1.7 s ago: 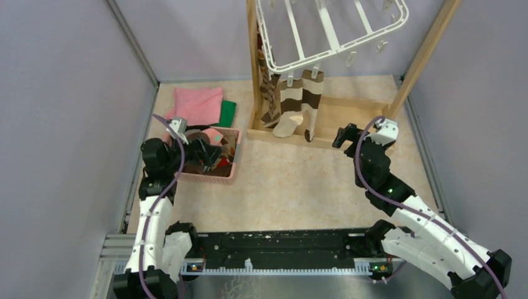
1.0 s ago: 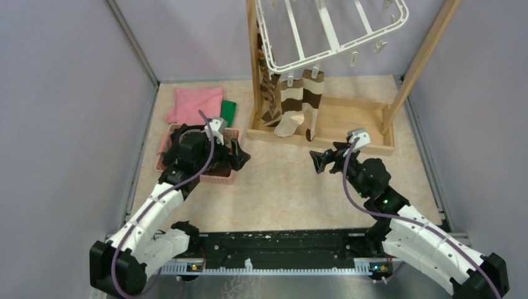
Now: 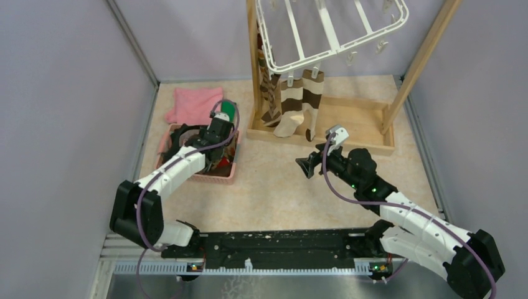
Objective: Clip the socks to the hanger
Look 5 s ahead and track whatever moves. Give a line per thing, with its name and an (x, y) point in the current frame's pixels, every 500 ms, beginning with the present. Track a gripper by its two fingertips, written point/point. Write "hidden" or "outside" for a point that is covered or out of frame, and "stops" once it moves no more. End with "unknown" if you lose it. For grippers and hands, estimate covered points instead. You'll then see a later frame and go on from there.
brown sock with grey striped cuff: (200, 144) (202, 140) (203, 137) (240, 131) (259, 135) (266, 143) (282, 153) (302, 163) (309, 171) (315, 177) (316, 181)
robot's left gripper: (199, 149)/(210, 152) (201, 143)/(201, 143) (206, 123)/(206, 123) (231, 107)/(231, 107) (261, 121)/(261, 121) (263, 123)/(263, 123) (250, 131)/(264, 142) (251, 159)/(261, 180) (273, 173)/(280, 199) (276, 175)/(282, 202) (286, 173)/(290, 199)
robot's right gripper: (296, 159)/(315, 146) (297, 158)/(316, 144) (295, 162)/(312, 147) (286, 170)/(296, 149) (277, 171)/(287, 145) (265, 168)/(268, 161) (279, 167)/(280, 167) (294, 163)/(295, 163) (313, 156)/(313, 156) (306, 165)/(306, 165) (303, 166)/(304, 167)

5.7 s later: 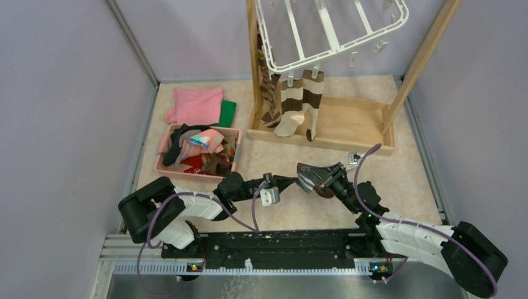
brown sock with grey striped cuff: (316, 180) (315, 180) (315, 180) (315, 180) (314, 180) (308, 178) (302, 179) (299, 181) (296, 184) stops
robot's left gripper: (299, 179)/(299, 179) (298, 181)/(298, 187) (296, 178)/(297, 192) (299, 181)/(300, 183) (300, 177)/(300, 177) (279, 168)/(279, 168) (281, 174)/(281, 174) (282, 176)/(282, 176) (284, 173)/(284, 174) (269, 167)/(272, 195) (281, 168)/(287, 192)
robot's right gripper: (302, 166)/(302, 167) (302, 166)/(302, 166) (302, 166)/(302, 167) (301, 167)/(301, 167) (300, 166)/(302, 168) (299, 181)/(308, 169) (290, 186)/(300, 164) (288, 181)/(295, 165) (291, 173)/(291, 172) (299, 169)/(300, 168) (296, 172)/(296, 171)

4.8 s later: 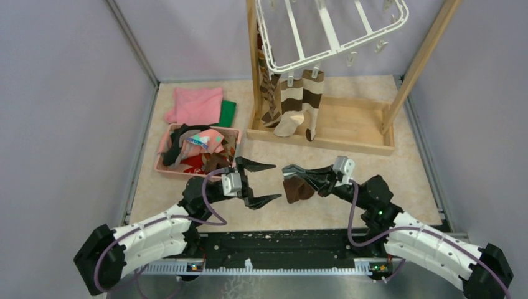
robot's left gripper: (276, 166)/(281, 193) (283, 166)/(289, 184) (286, 167)/(290, 178) (289, 169)/(291, 174) (291, 171)/(291, 171) (291, 165)/(291, 165) (292, 168)/(292, 168) (288, 172)/(288, 172) stops
robot's right gripper: (297, 171)/(297, 170) (297, 169)/(298, 168) (298, 170)/(298, 169) (298, 170)/(298, 169) (297, 171)/(299, 168) (311, 165)/(330, 143) (343, 111)/(369, 102) (351, 81)/(366, 68) (354, 71)/(360, 61) (351, 62)/(355, 53) (350, 56)/(354, 45)

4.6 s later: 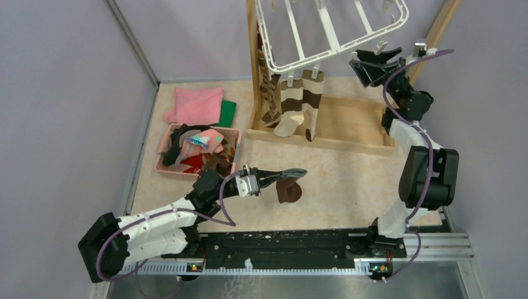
brown sock with grey striped cuff: (290, 187) (290, 187) (290, 187) (290, 187) (290, 187) (290, 187) (291, 186) (302, 170) (325, 128) (339, 112) (338, 103)
robot's left gripper: (288, 173)/(288, 173) (288, 173)/(288, 173) (288, 173)/(288, 173) (289, 173)/(289, 173) (289, 173)/(289, 173) (289, 173)/(289, 173) (289, 174)/(289, 174) (299, 161)/(299, 161) (325, 110)/(325, 110) (339, 93)/(339, 93) (342, 86)/(342, 86)
robot's right gripper: (350, 60)/(355, 51) (349, 56)/(354, 44) (347, 57)/(350, 45) (345, 57)/(349, 45) (346, 56)/(349, 44) (346, 54)/(348, 46) (348, 50)/(348, 47) (347, 50)/(348, 48) (346, 53)/(346, 50) stops

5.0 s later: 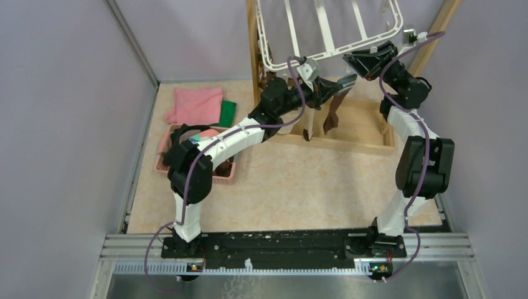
robot's left gripper: (341, 86)/(341, 86) (341, 77)/(341, 77) (340, 76)/(340, 76) (340, 71)/(340, 71) (343, 79)/(343, 79) (346, 80)/(346, 80) (344, 76)/(344, 76) (342, 74)/(342, 74) stops

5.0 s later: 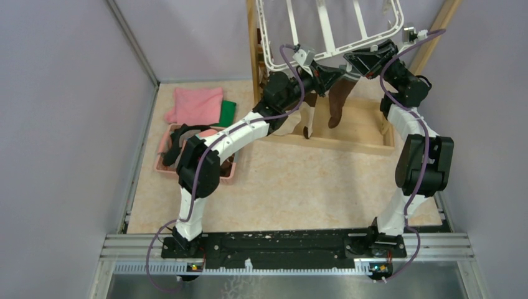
robot's left gripper: (343, 70)/(343, 70) (341, 74)/(341, 74) (341, 73)/(341, 73) (339, 71)/(339, 71) (340, 69)/(340, 69) (341, 69)/(341, 69) (341, 70)/(341, 70) (338, 70)/(344, 76) (328, 85)/(336, 97) (298, 117)/(306, 134) (264, 149)/(277, 167)
robot's right gripper: (343, 54)/(344, 52) (343, 54)/(344, 52) (343, 54)/(344, 52) (343, 54)/(343, 52) (343, 54)/(343, 52) (343, 55)/(343, 52) (343, 57)/(343, 50) (343, 63)/(344, 55) (349, 79)/(352, 69) (350, 104)/(359, 92) (370, 93)/(389, 83)

